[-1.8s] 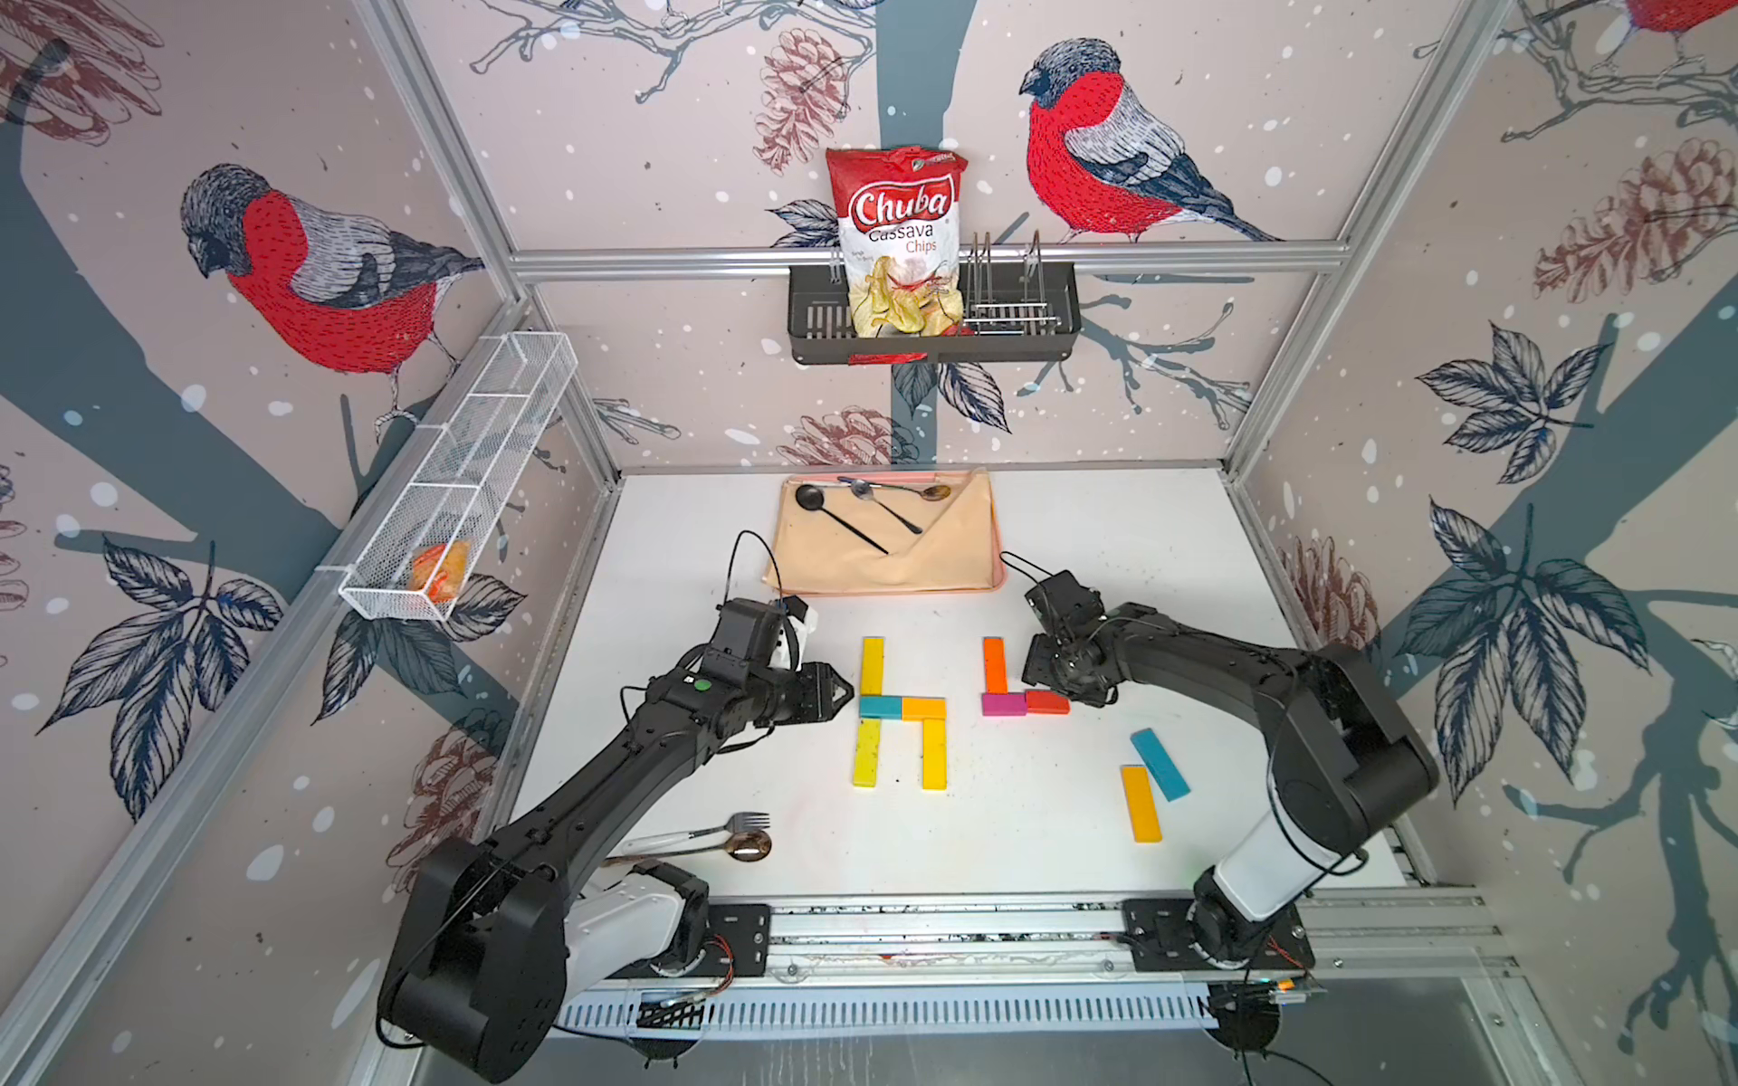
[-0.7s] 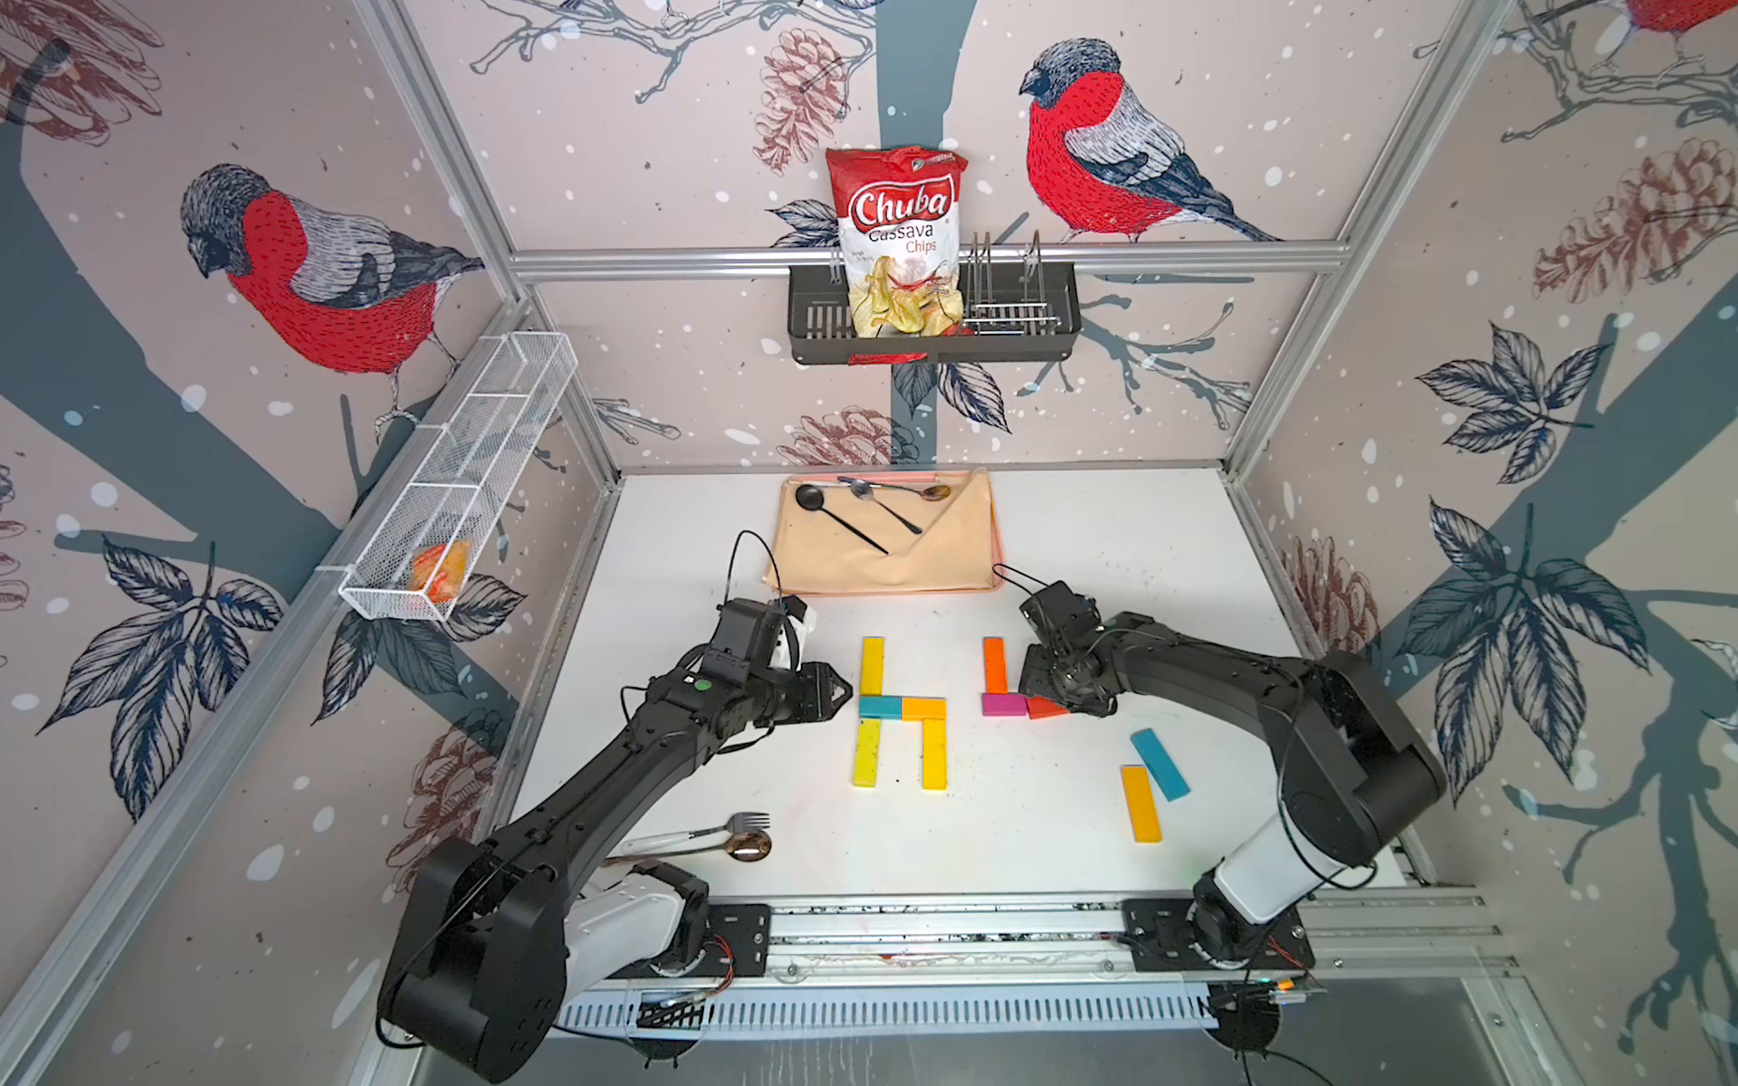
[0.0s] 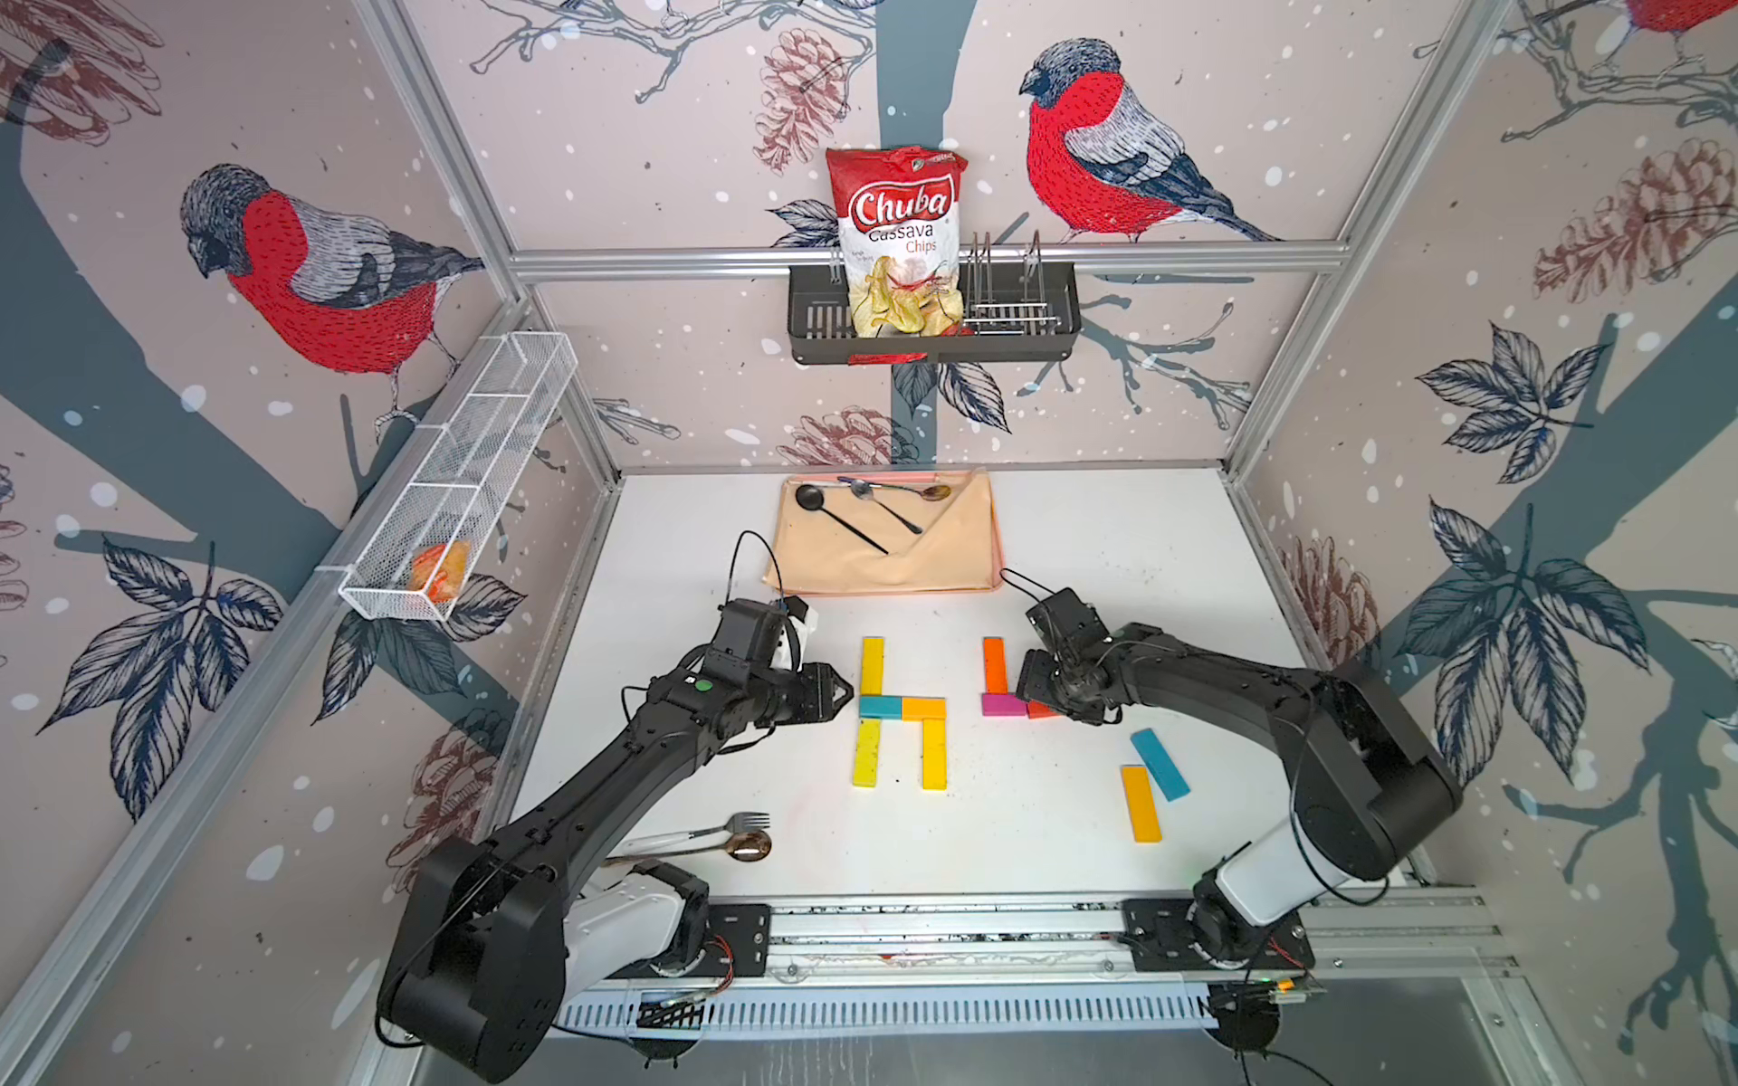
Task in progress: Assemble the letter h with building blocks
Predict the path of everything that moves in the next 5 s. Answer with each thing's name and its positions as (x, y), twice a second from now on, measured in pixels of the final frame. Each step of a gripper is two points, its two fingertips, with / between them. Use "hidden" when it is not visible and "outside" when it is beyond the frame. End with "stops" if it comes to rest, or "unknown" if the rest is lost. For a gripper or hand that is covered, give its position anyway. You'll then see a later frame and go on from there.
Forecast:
robot's right gripper: (1023, 687)/(1068, 703) (1022, 684)/(1067, 701) (1010, 670)/(1065, 685) (977, 686)/(1043, 683) (971, 698)/(1035, 693) (983, 703)/(1043, 699) (985, 702)/(1043, 699) (984, 701)/(1043, 698) (986, 705)/(1043, 702) (1007, 694)/(1075, 700) (1095, 778)/(1152, 804)

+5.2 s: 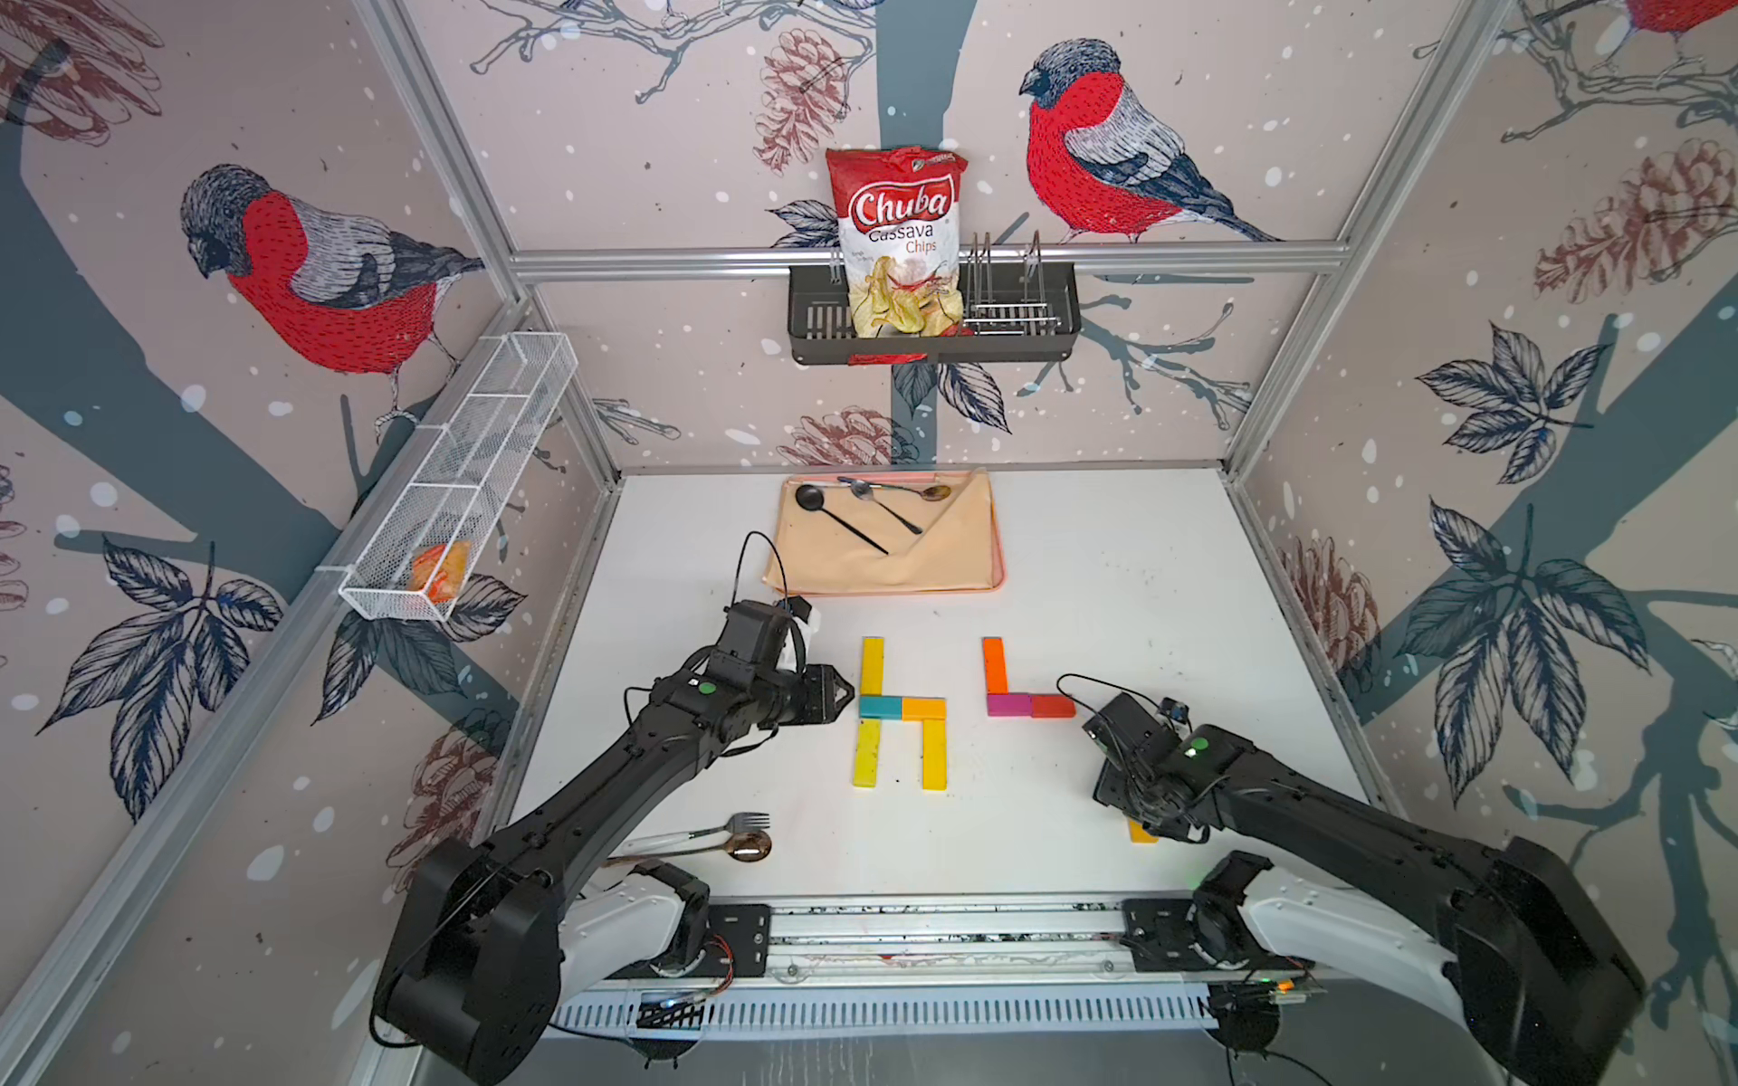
long yellow-orange block: (1138, 804) (1046, 785) (1010, 766) (1005, 763) stops
long teal block: hidden hidden (1160, 763) (1160, 763) (1160, 763) (1160, 763) (1160, 763) (1160, 763) (1160, 763) (1160, 763) (1124, 760)
robot's right gripper: (1109, 790)/(1152, 812) (1038, 779)/(1060, 785) (994, 763)/(1016, 764) (983, 758)/(1014, 760) (991, 759)/(1012, 761) (992, 752)/(1012, 753) (985, 749)/(1012, 750) (980, 747)/(1017, 749) (1047, 707)/(1117, 730) (1112, 712)/(1175, 752) (1085, 744)/(1136, 771)

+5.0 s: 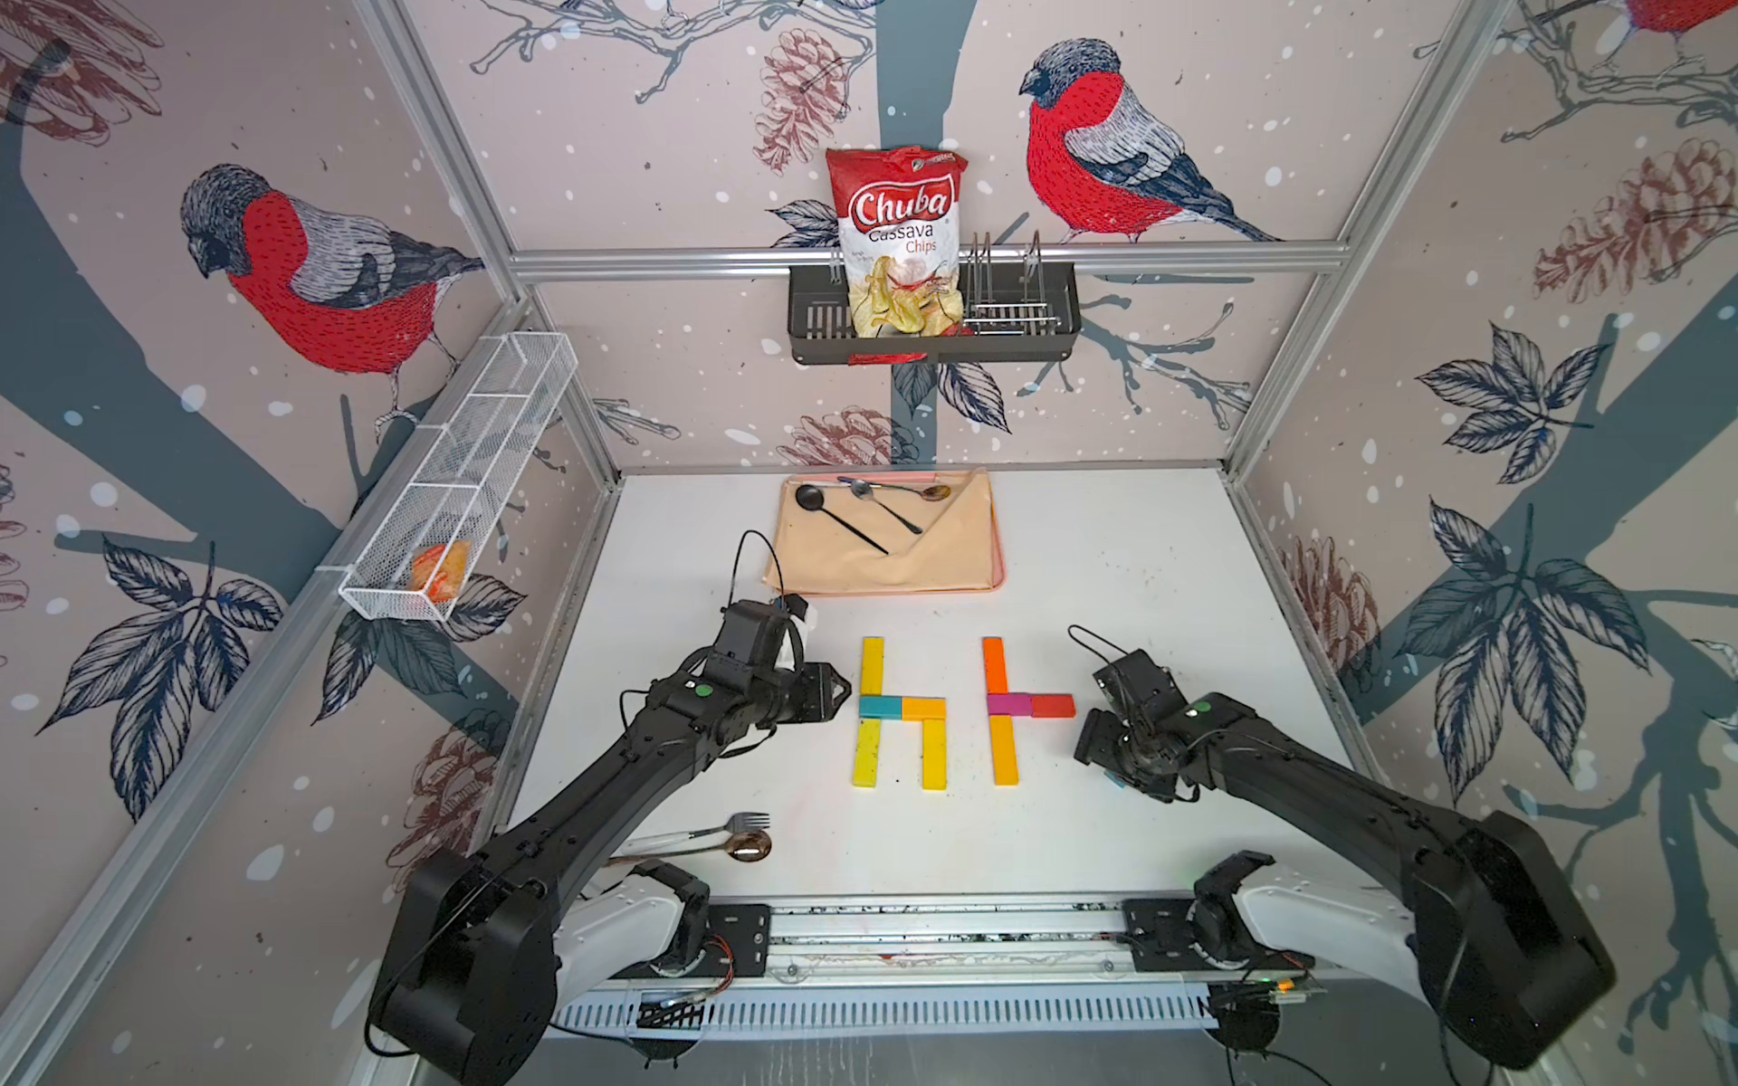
long teal block: (1122, 760) (1104, 756) (1085, 755) stops
robot's right gripper: (1083, 748)/(1134, 773) (1111, 751)/(1142, 768) (1062, 764)/(1083, 766) (1051, 762)/(1097, 762) (1048, 753)/(1071, 755) (1052, 752)/(1073, 753) (1046, 749)/(1097, 751) (1059, 768)/(1111, 774) (1058, 762)/(1109, 769) (1087, 765)/(1131, 779) (1088, 805)/(1135, 821)

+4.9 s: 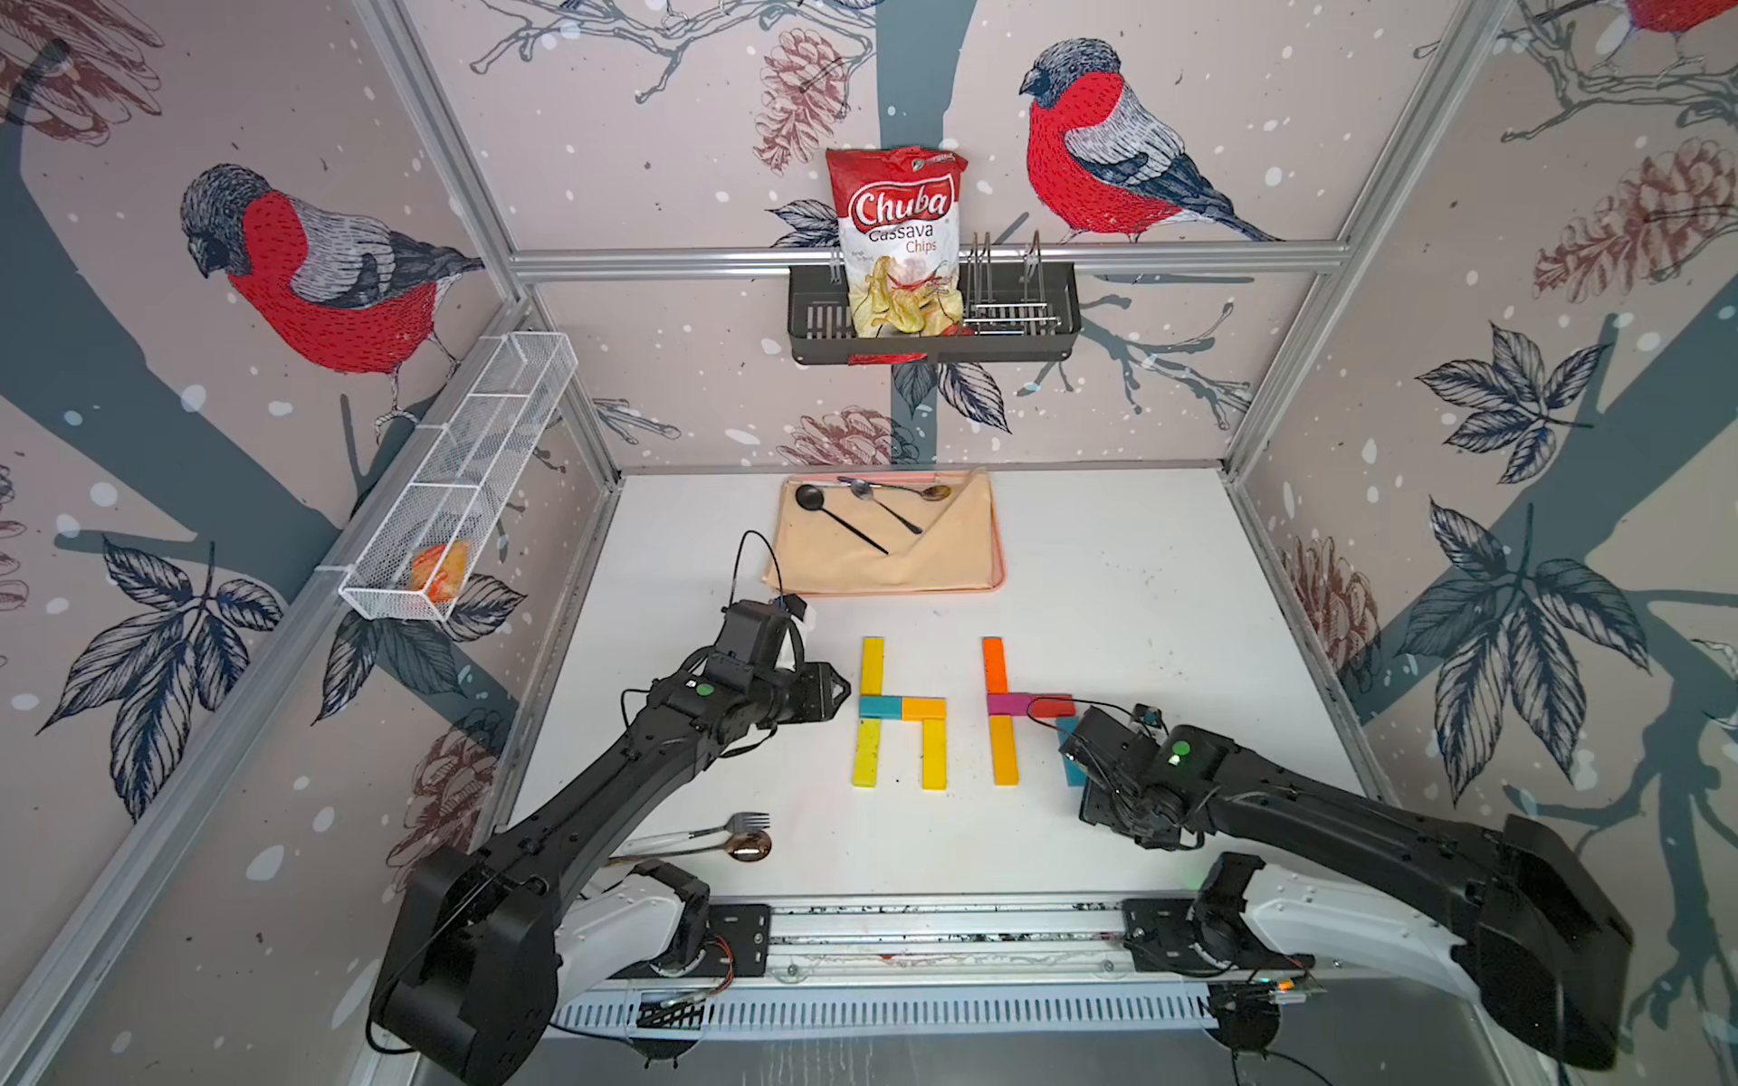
robot's left gripper: (827, 692)/(849, 690) (826, 691)/(849, 689) (826, 690)/(848, 689) (825, 690)/(847, 688) (820, 691)/(851, 688) (866, 695)/(900, 697) (897, 691)/(905, 708) (860, 589)/(894, 616) (617, 655)/(685, 626) (653, 632)/(719, 616) (650, 623)/(716, 606)
robot's right gripper: (1092, 805)/(1139, 821) (1080, 800)/(1127, 816) (1081, 796)/(1127, 811) (1080, 796)/(1127, 811) (1074, 784)/(1121, 797) (1065, 679)/(1134, 704) (1151, 621)/(1217, 658) (1257, 651)/(1318, 708) (1230, 644)/(1292, 689) (1177, 597)/(1243, 620) (1172, 598)/(1239, 620)

